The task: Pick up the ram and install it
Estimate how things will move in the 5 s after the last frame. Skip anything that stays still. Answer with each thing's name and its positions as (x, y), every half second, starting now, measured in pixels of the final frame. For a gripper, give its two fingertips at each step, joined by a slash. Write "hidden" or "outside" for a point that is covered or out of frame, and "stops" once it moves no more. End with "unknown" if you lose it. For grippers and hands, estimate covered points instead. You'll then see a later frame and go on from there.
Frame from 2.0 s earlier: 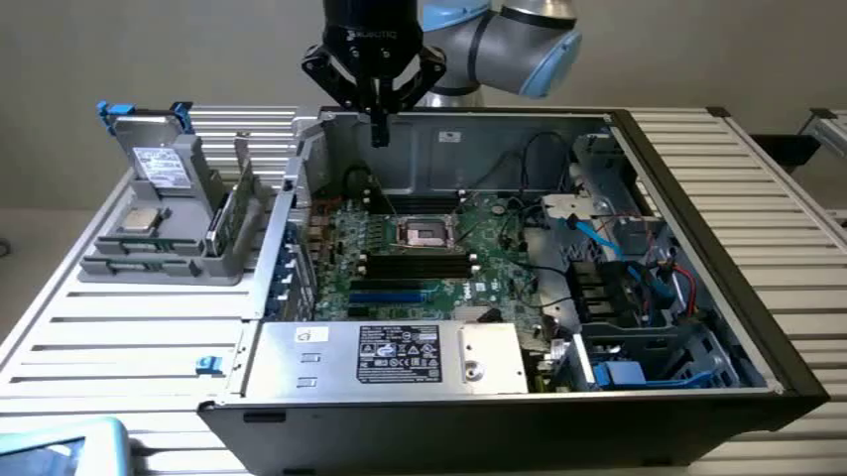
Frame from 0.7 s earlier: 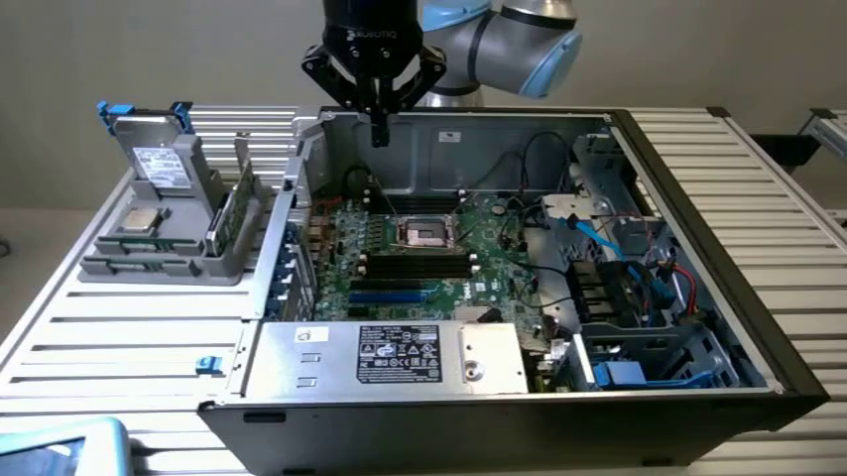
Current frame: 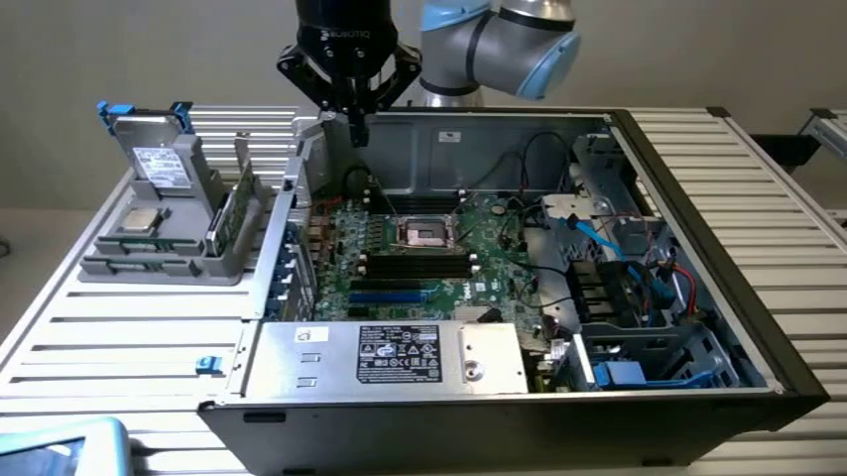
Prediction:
black two-finger gripper: (356, 145)/(365, 145) (333, 145)/(343, 145) (311, 145)/(320, 144) (288, 145)/(298, 144) (266, 145)/(275, 144) (244, 145)/(253, 144) (222, 145)/(231, 143) (199, 144)/(208, 142) (177, 143)/(186, 141) (156, 142)/(165, 140) (136, 141)/(146, 139)

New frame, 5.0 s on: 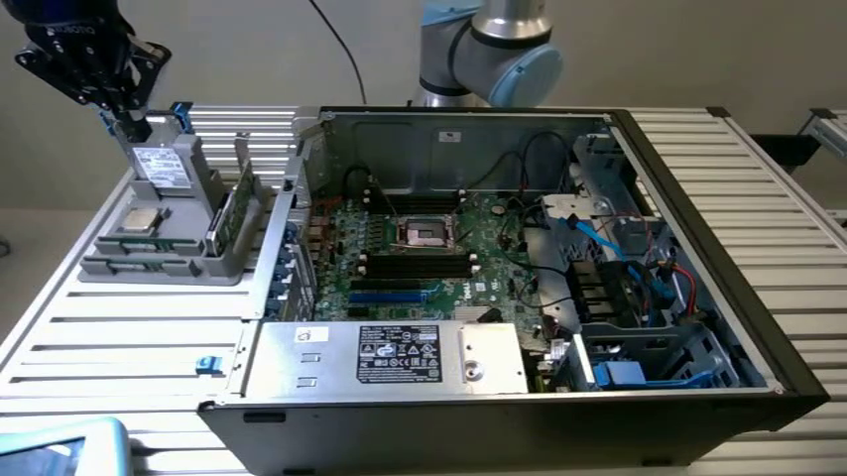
black two-finger gripper: (136, 141)/(146, 139) (117, 141)/(127, 139) (102, 142)/(111, 139) (93, 143)/(102, 140) (83, 144)/(93, 141) stops

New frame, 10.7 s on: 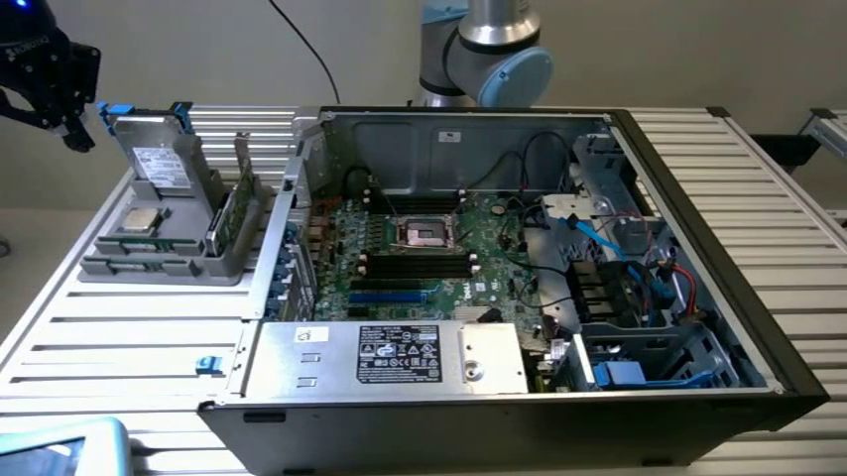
black two-finger gripper: (81, 151)/(89, 145) (81, 152)/(88, 145) (80, 152)/(87, 145) (79, 152)/(86, 145) (79, 158)/(90, 146) (79, 163)/(95, 147) (79, 169)/(99, 148) (81, 174)/(103, 151) (84, 181)/(106, 157) (87, 187)/(109, 163) (90, 193)/(112, 169)

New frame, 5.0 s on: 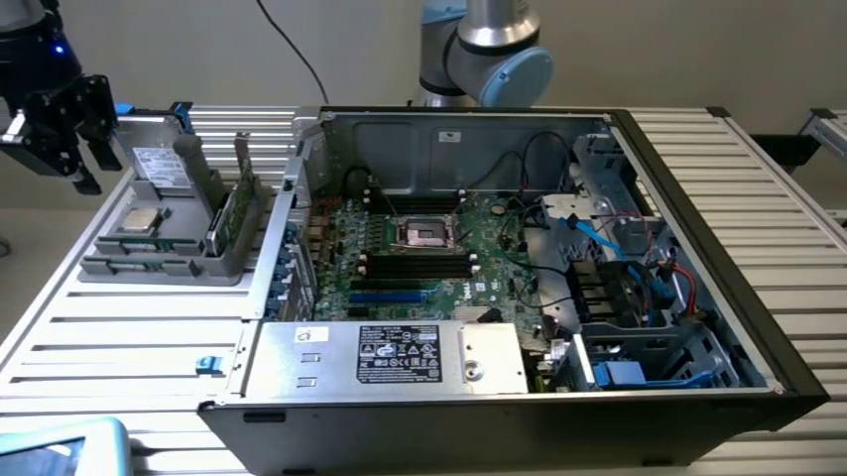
black two-finger gripper: (90, 193)/(112, 169) (95, 200)/(116, 176) (99, 206)/(120, 182) (103, 213)/(124, 189) (109, 221)/(129, 196) (114, 227)/(133, 202) (118, 234)/(137, 210) (123, 240)/(141, 217) (127, 246)/(144, 223) (131, 252)/(148, 228) (135, 258)/(152, 234)

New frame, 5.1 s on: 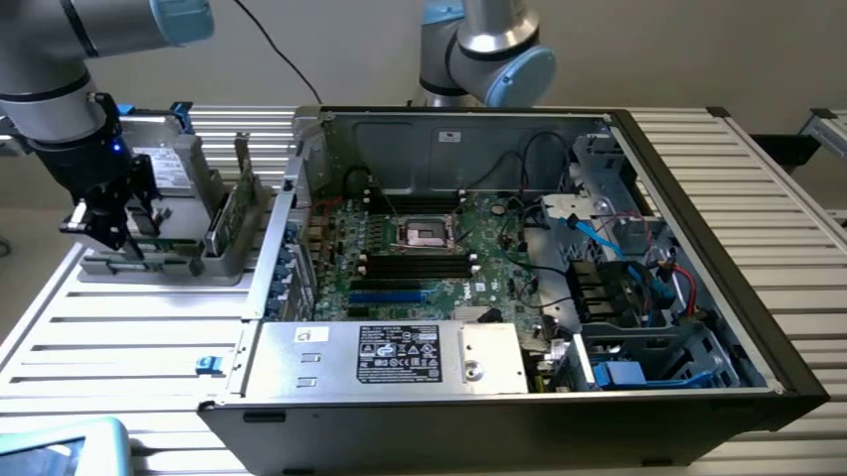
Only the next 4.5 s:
black two-finger gripper: (136, 259)/(152, 235) (139, 264)/(154, 240) (142, 268)/(157, 244) (144, 272)/(159, 249) (146, 273)/(158, 253) (147, 273)/(157, 257) (148, 272)/(156, 259) (148, 268)/(154, 258) stops

